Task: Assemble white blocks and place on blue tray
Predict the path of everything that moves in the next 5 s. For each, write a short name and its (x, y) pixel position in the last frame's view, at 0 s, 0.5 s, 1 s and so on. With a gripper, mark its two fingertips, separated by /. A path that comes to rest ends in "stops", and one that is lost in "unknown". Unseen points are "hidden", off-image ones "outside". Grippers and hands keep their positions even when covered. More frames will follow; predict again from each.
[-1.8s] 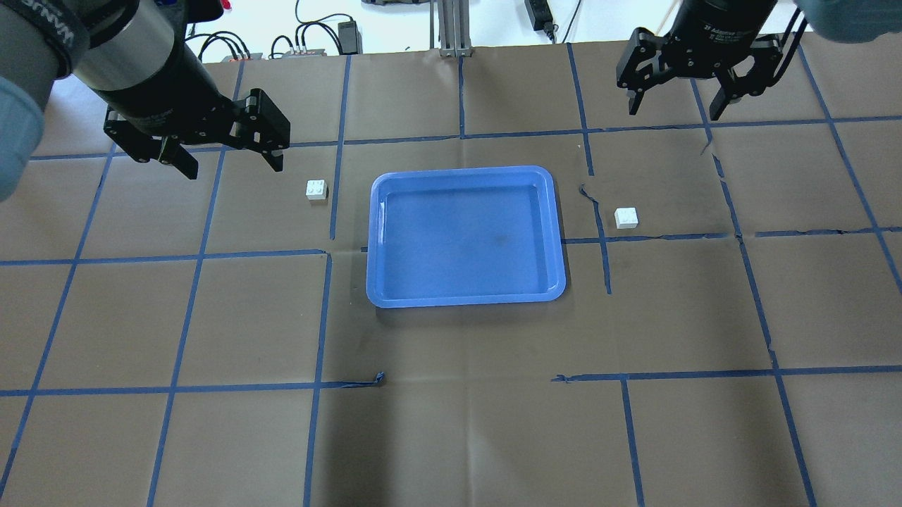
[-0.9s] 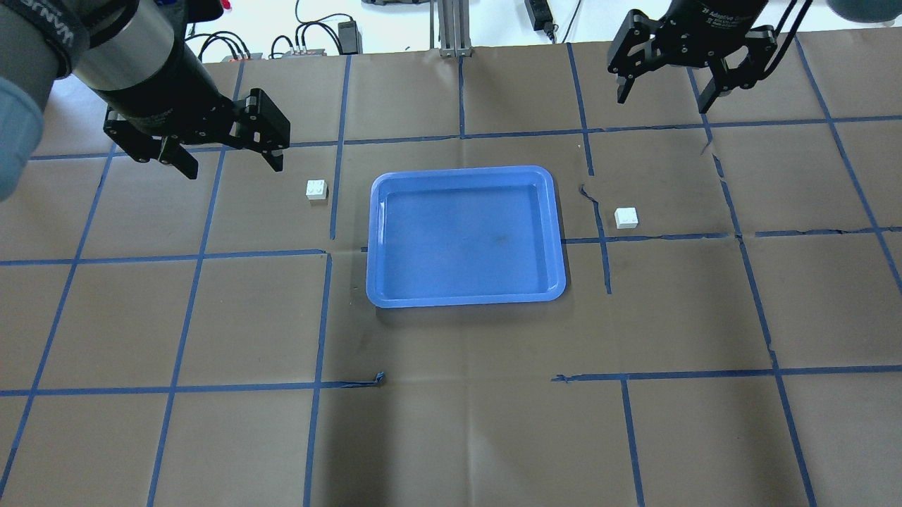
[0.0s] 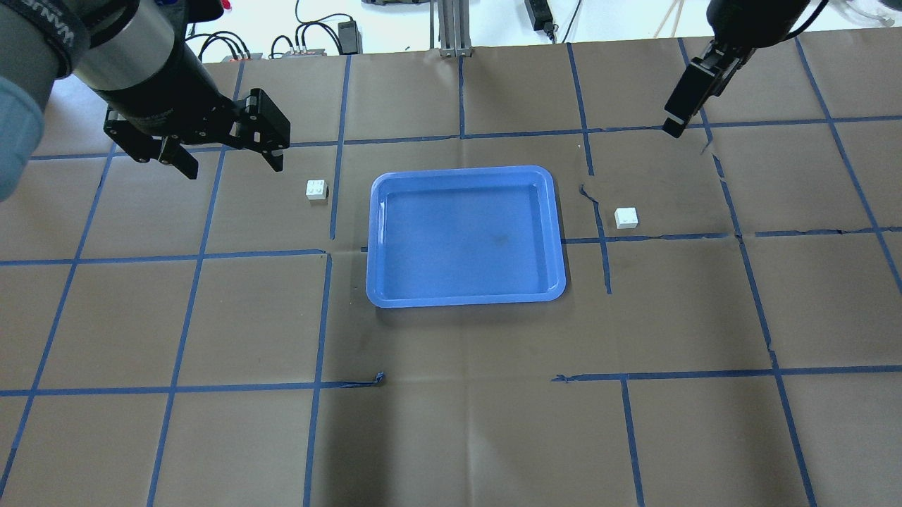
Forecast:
white block: (626, 217) (626, 217) (626, 217) (626, 217) (626, 217) (626, 217) (626, 217) (626, 218) (627, 216) (639, 197) (649, 181)
robot's left gripper: (200, 172)/(277, 164) (199, 173)/(277, 165) (196, 175)/(275, 167) (196, 176)/(274, 169) (192, 177)/(270, 169) (191, 177)/(270, 169) (190, 180)/(266, 174) (196, 178)/(259, 179) (237, 171)/(289, 173) (279, 177)/(324, 181) (295, 186)/(338, 190)
robot's right gripper: (673, 133)/(711, 96) (733, 153)/(727, 109) (695, 188)/(678, 143) (659, 220)/(650, 174) (640, 236)/(633, 193) (634, 238)/(628, 195) (633, 239)/(627, 197) (627, 230)/(624, 207) (627, 225)/(625, 209) (641, 199)/(638, 182) (646, 196)/(644, 176)

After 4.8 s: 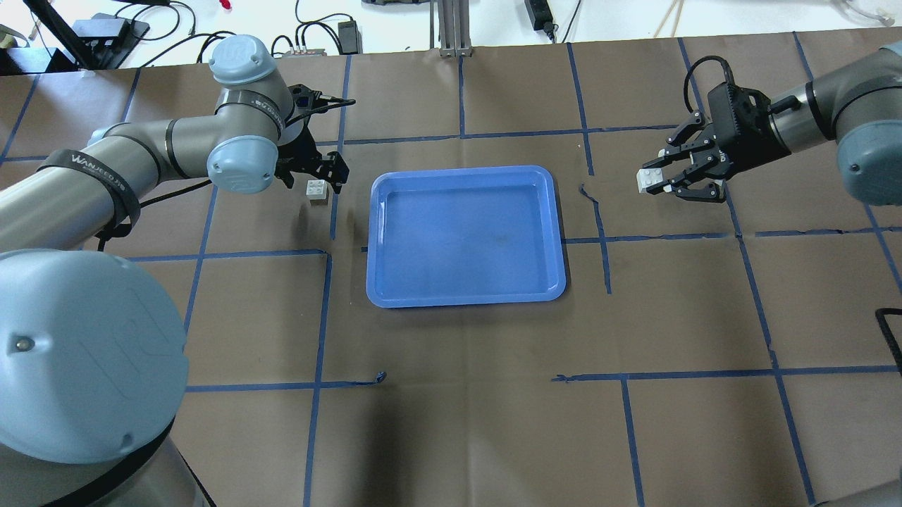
white block: (316, 190) (314, 186) (313, 182) (313, 176) hidden hidden hidden hidden (461, 246) stops
white block: (650, 179) (647, 187) (645, 195) (642, 194) (638, 192) (638, 192) (637, 194) (637, 195) (636, 197) (620, 208) (587, 213)
robot's left gripper: (292, 184)/(336, 189) (299, 186)/(338, 191) (308, 183)/(325, 187) (339, 166)/(350, 179) (439, 201)/(441, 219) (469, 236)/(467, 253) (465, 239)/(463, 256) (462, 227)/(459, 265) (446, 201)/(445, 249) (385, 195)/(391, 248) (288, 176)/(329, 222)
robot's right gripper: (647, 192)/(645, 173) (643, 205)/(640, 185) (642, 206)/(640, 186) (641, 206)/(638, 186) (638, 202)/(635, 182) (637, 203)/(634, 183) (636, 204)/(634, 184) (636, 204)/(634, 184) (636, 206)/(633, 186) (620, 221)/(618, 201) (588, 223)/(587, 203)

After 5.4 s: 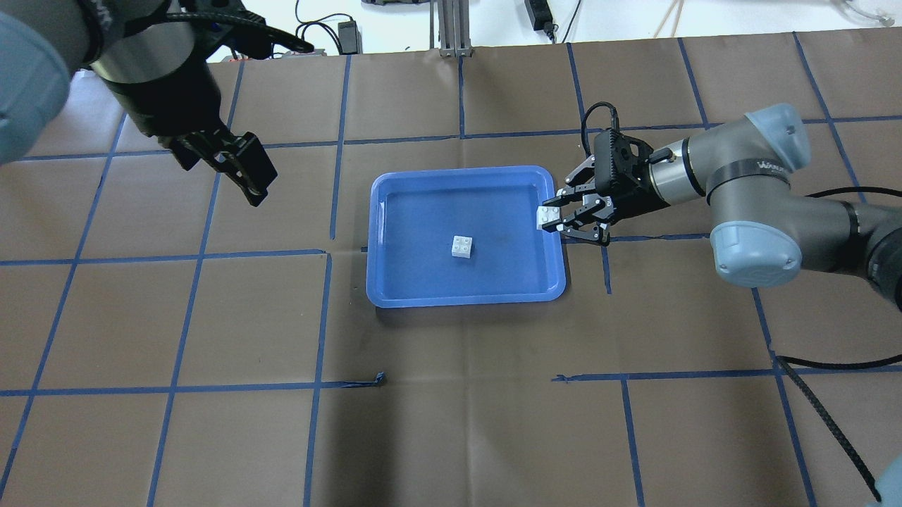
white block: (548, 215) (511, 228) (491, 239) (487, 244) (484, 244) (482, 245) stops
robot's left gripper: (198, 167)/(260, 200) (154, 175)/(223, 205) (151, 176)/(221, 206) (151, 176)/(220, 206) (152, 174)/(221, 204) (152, 173)/(221, 203) stops
robot's right gripper: (545, 227)/(546, 208) (500, 237)/(502, 219) (489, 247)/(492, 231) (482, 254)/(484, 237) (481, 254)/(483, 237) (480, 254)/(482, 237) stops

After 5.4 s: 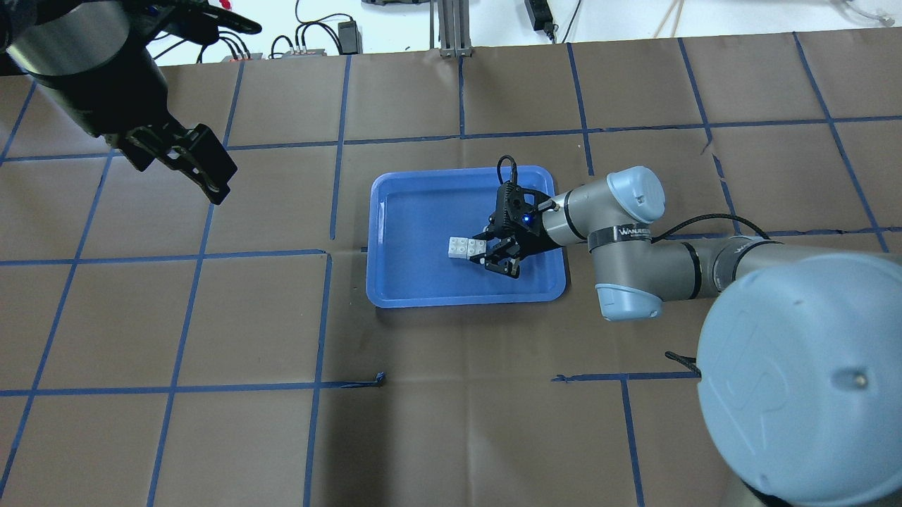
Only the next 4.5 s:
robot's left gripper: (151, 167)/(220, 196) (151, 167)/(220, 197) (151, 168)/(220, 197) (150, 169)/(222, 196) (158, 168)/(236, 172) (160, 167)/(240, 162) stops
robot's right gripper: (474, 258)/(476, 241) (474, 261)/(477, 236) (475, 249)/(483, 207) (486, 228)/(499, 187) (521, 220)/(552, 190) (560, 204)/(614, 190) (603, 158)/(678, 158) (616, 151)/(695, 157) (633, 155)/(711, 162) (648, 158)/(729, 164)

